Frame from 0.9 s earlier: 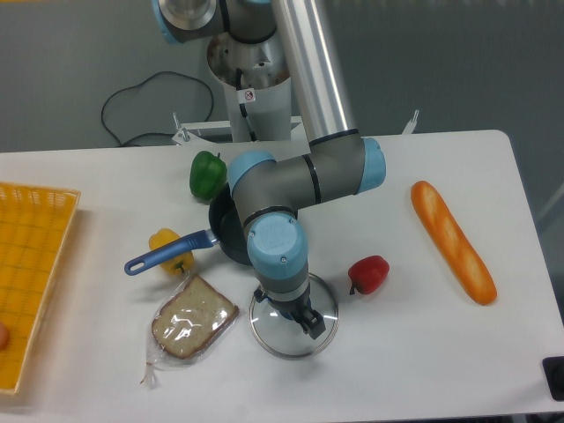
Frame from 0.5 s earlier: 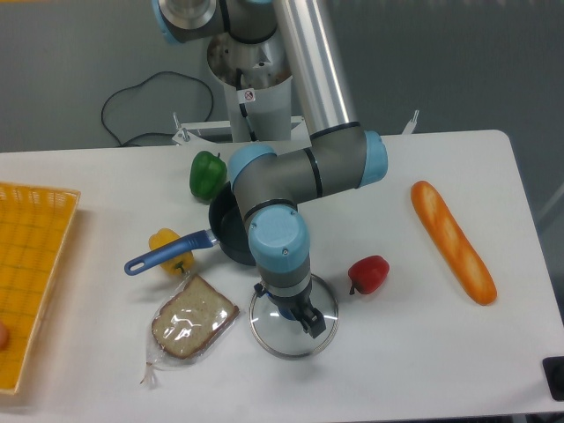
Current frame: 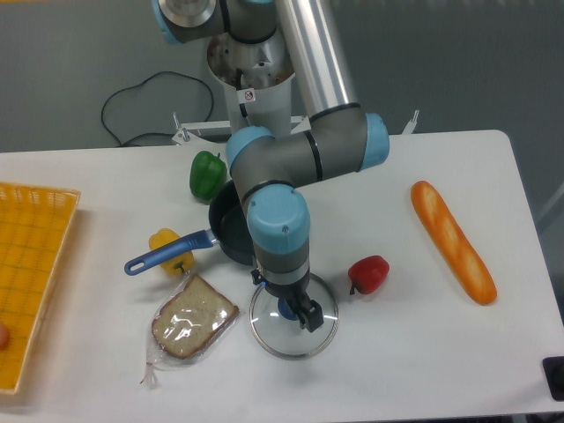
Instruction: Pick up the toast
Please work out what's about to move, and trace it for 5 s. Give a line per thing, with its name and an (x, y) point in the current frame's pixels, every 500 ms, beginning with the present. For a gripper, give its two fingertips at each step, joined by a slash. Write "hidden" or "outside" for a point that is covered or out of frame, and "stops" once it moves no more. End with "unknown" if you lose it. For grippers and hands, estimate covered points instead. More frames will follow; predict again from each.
gripper: (305, 323)/(274, 286) (291, 324)/(254, 292) (257, 325)/(215, 297) (232, 331)/(186, 312) (209, 343)/(161, 326) (196, 351)/(150, 332) (189, 362)/(144, 342) (188, 366)/(143, 347) (183, 372)/(138, 354) (177, 372)/(133, 355) (178, 373)/(134, 355)

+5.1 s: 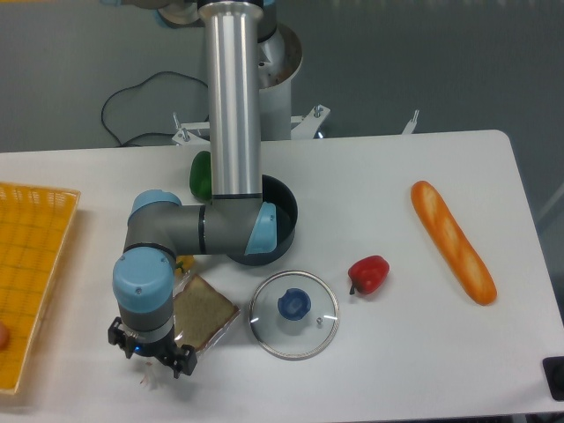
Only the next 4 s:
toast slice in clear plastic bag: (193, 318) (193, 318) (193, 318) (193, 318) (197, 316) (200, 320) (214, 344) (234, 296) (248, 282)
gripper: (178, 373)/(135, 355) (174, 375)/(133, 357) (167, 373)/(134, 359) (164, 372)/(137, 360) (152, 368)/(148, 367) (155, 374)/(154, 374) (156, 370)/(154, 369) (170, 325)/(170, 325) (187, 300)/(187, 300)

